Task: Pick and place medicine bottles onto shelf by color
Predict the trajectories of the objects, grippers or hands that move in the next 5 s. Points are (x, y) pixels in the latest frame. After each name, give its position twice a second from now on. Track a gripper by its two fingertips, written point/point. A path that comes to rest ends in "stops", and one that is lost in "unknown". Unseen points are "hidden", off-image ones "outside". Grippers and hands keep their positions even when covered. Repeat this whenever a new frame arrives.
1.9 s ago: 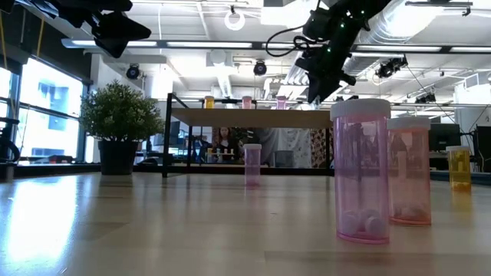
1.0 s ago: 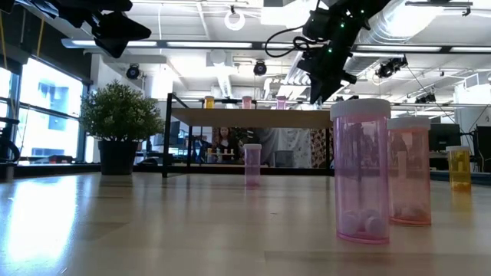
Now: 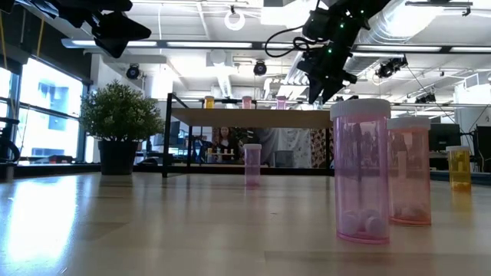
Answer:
robot's left gripper: (152, 36)/(136, 15) (152, 36)/(136, 15) (150, 42)/(134, 23) (136, 41)/(115, 19) (99, 44)/(59, 17) (58, 61)/outside outside outside outside outside outside
robot's right gripper: (311, 104)/(320, 105) (307, 96)/(316, 98) (305, 52)/(314, 56) (326, 53)/(335, 60) (352, 54)/(361, 65) (377, 15)/(383, 36) (372, 3)/(378, 28) stops

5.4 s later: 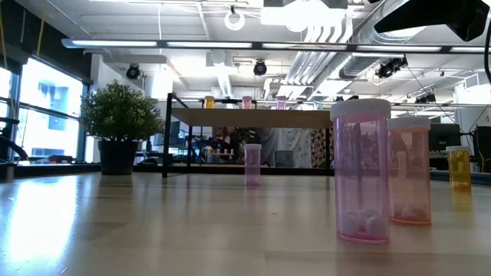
yellow pill bottle: hidden hidden hidden hidden hidden hidden (142, 24) (194, 51) (199, 67) (205, 83) (206, 93)
robot's left gripper: outside outside outside outside outside outside (172, 16)/(163, 3) (202, 44)/(203, 40) (200, 57)/(204, 55) (206, 72)/(210, 70) (207, 92)/(210, 91)

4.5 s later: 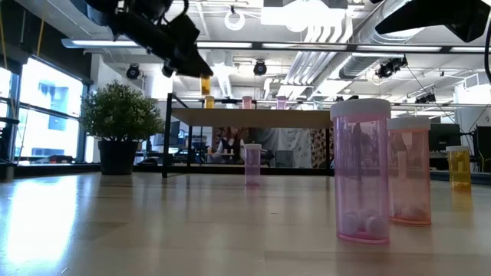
yellow pill bottle: (205, 83) (206, 93) (207, 100) stops
robot's left gripper: (206, 72)/(210, 70) (207, 92)/(210, 91) (207, 93)/(211, 92) (207, 93)/(211, 93) (206, 94)/(211, 93) (204, 95)/(211, 93) (205, 92)/(212, 91) (202, 74)/(209, 72) (194, 53)/(196, 48) (177, 34)/(171, 18) (143, 1)/outside
robot's right gripper: (373, 3)/(378, 31) (373, 3)/(378, 31) (373, 3)/(378, 31) (373, 2)/(378, 30) (373, 2)/(378, 30) (373, 2)/(378, 30) (373, 2)/(378, 30) (373, 2)/(378, 30) (379, 8)/(384, 36) (418, 7)/(415, 40) outside/(489, 54)

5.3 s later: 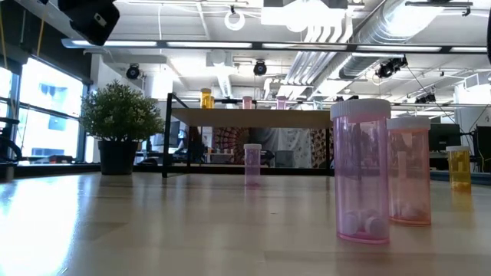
salmon pill bottle: (409, 171) (409, 171) (409, 171) (409, 171) (409, 171) (408, 171) (407, 171) (407, 171) (361, 130) (315, 88) (269, 47)
robot's right gripper: outside outside outside outside/(454, 99) (446, 104)/(423, 130) (405, 140)/(394, 153) (388, 142)/(383, 153) (388, 146)/(385, 152) (384, 130)/(382, 139) (303, 43)/(307, 54) (262, 34)/(266, 41)

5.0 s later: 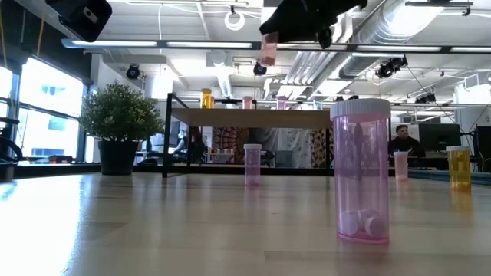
salmon pill bottle: (269, 47) (255, 48) (251, 59) (245, 85) (244, 95) (246, 92) (249, 88) (248, 85) (247, 84) (248, 86) (249, 89)
robot's left gripper: outside (138, 12)/outside (168, 38)/(159, 23) (175, 49)/(169, 36) (174, 55)/(168, 43) (174, 55)/(168, 43) (174, 56)/(167, 44) (174, 56)/(167, 44) (174, 56)/(167, 44) (173, 58)/(166, 47) (172, 59)/(166, 48)
robot's right gripper: (262, 34)/(266, 41) (250, 36)/(253, 42) (247, 45)/(250, 49) (237, 80)/(241, 83) (237, 90)/(242, 93) (244, 85)/(248, 87) (243, 79)/(247, 81) (244, 82)/(249, 84) (240, 76)/(244, 78) (242, 85)/(249, 86) (241, 81)/(247, 83)

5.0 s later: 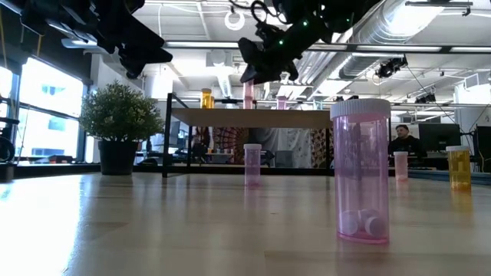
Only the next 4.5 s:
salmon pill bottle: (249, 89) (248, 93) (247, 97) stops
robot's left gripper: (172, 59)/(166, 48) (173, 58)/(166, 47) (173, 58)/(166, 46) (173, 58)/(166, 47) (173, 58)/(166, 47) (173, 58)/(166, 47) (173, 58)/(166, 48) (157, 60)/(146, 46) (111, 48)/(87, 27) (36, 58)/outside
robot's right gripper: (241, 81)/(247, 83) (244, 86)/(250, 89) (241, 95)/(247, 97) (241, 97)/(247, 99) (239, 98)/(248, 100) (239, 91)/(249, 94) (243, 70)/(253, 75) (252, 42)/(260, 51) (268, 55)/(276, 67) (291, 44)/(300, 60)

